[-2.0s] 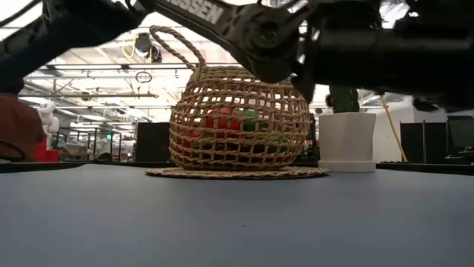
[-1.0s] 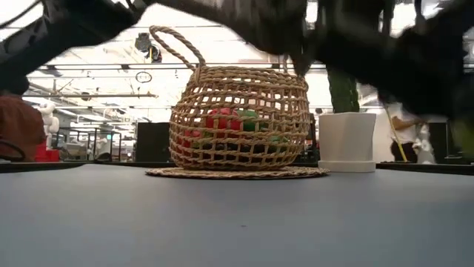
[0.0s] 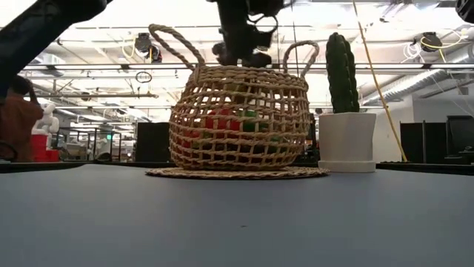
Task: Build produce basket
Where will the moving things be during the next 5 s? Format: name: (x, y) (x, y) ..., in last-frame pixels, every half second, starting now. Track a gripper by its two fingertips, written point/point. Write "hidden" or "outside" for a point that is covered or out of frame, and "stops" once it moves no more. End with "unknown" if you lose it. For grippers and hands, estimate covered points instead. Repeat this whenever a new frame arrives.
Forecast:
green pear: (236, 89) (237, 100) (238, 111) (238, 120) stops
robot's left gripper: (239, 85)/(253, 95) (245, 80)/(261, 88) (280, 17)/(302, 13) outside outside outside outside outside outside (285, 5)/outside (272, 40)/(303, 8)

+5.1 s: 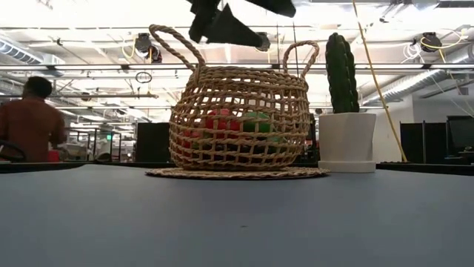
red produce with green leaves: hidden hidden (293, 7) (262, 51) (230, 95) (224, 104) stops
robot's left gripper: (266, 42)/(298, 13) (220, 9)/outside (206, 36)/(232, 24) (176, 30)/(194, 14) (135, 26)/(136, 17) (124, 48)/(124, 48) (118, 66)/(118, 66) (120, 72)/(120, 72) (121, 85)/(121, 84) (124, 92)/(124, 92) (124, 92)/(124, 92)
robot's right gripper: outside outside outside (257, 16)/(270, 24) outside/(303, 2) (353, 16)/(352, 17) (352, 55)/(352, 55) (378, 37)/(378, 37) (387, 47)/(387, 47) (384, 52)/(384, 52) (386, 57)/(384, 59)

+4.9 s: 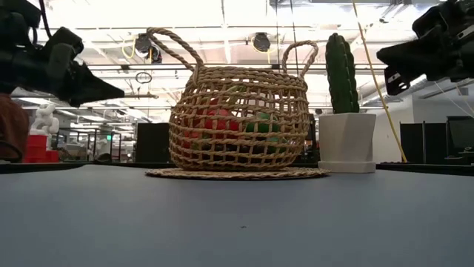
robot's right gripper: (383, 60)/(381, 62) (374, 56)/(372, 58) (371, 62)/(370, 64) (371, 62)/(370, 64) (371, 62)/(370, 64) (371, 62)/(370, 64) (369, 57)/(367, 59) stops

